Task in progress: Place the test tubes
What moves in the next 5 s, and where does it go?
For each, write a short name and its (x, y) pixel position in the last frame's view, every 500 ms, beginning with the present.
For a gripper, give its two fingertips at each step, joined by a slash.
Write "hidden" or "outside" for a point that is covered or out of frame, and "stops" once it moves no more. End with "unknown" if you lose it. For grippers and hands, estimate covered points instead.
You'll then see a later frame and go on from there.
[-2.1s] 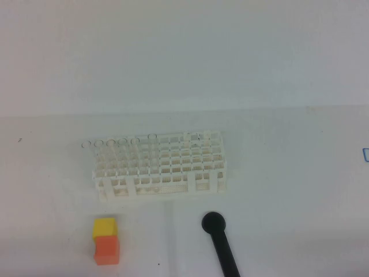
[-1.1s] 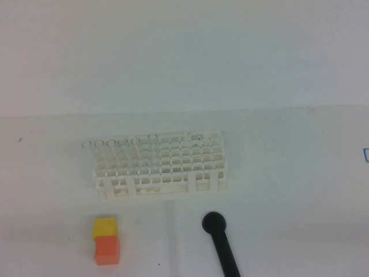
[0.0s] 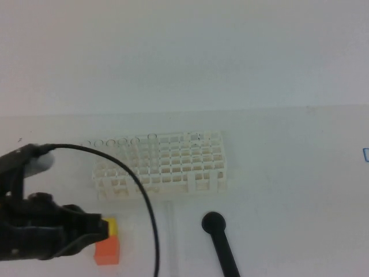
clear glass test tube: (171, 241) (171, 241) (171, 241) (171, 241) (171, 241) (171, 241) (161, 171) (133, 98) (120, 118) (105, 116) (117, 126)
left gripper: (78, 209)/(86, 228) (159, 222)/(164, 245) (175, 237)/(178, 260) (164, 260)/(182, 270) (166, 265)/(176, 268) (165, 264)/(173, 266) (152, 193)/(158, 202) (133, 145)/(147, 153) (133, 167)/(152, 181) (126, 164)/(146, 179) (131, 170)/(151, 187)
right gripper: outside outside outside outside outside outside outside outside outside (253, 156)/(261, 118) (144, 126)/(157, 85)

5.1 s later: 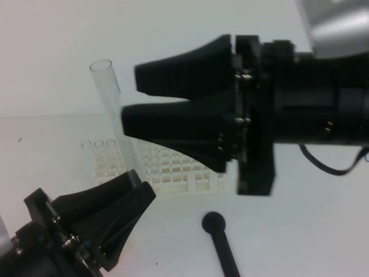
clear glass test tube: (120, 128) (122, 130) (125, 129) (130, 119) (143, 99) (178, 64) (189, 64) (191, 62) (194, 59) (222, 73) (214, 67)
left gripper: (133, 171)/(152, 188) (133, 173)/(152, 190) (131, 174)/(151, 192) (122, 175)/(145, 194) (104, 184)/(126, 202) (47, 228)/(60, 242) (8, 259)/(22, 274) (12, 262)/(25, 276) stops
right gripper: (123, 120)/(136, 78) (97, 108)/(111, 71) (77, 95)/(92, 63) (84, 80)/(96, 58) (102, 56)/(112, 42) (145, 20)/(158, 8) (155, 21)/(168, 10) (157, 20)/(170, 9) (159, 20)/(172, 8) (191, 29)/(205, 19) (195, 20)/(210, 13)

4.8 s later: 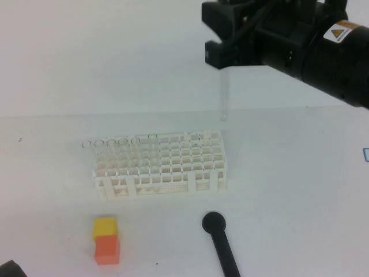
clear glass test tube: (224, 59) (198, 78) (191, 80) (177, 113) (168, 124) (161, 129) (155, 127) (157, 136) (160, 145) (161, 148) (161, 154)
right gripper: (204, 11)/(220, 3) (181, 35)/(195, 28) (167, 36)/(180, 25) (161, 76)/(175, 69) (153, 90)/(166, 84) (144, 96)/(157, 91) (138, 93)/(151, 88) (143, 105)/(155, 100) (148, 118)/(160, 114) (150, 121)/(161, 118) (150, 130)/(162, 126)

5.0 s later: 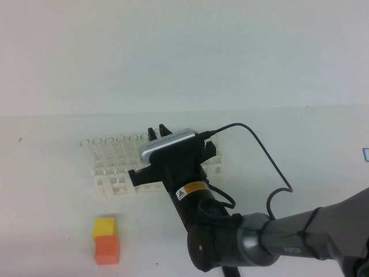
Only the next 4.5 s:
right gripper: (150, 130)/(162, 126) (150, 108)/(165, 103) (150, 86)/(169, 81) (176, 0)/(205, 0) (262, 26)/(283, 18) outside outside outside outside outside

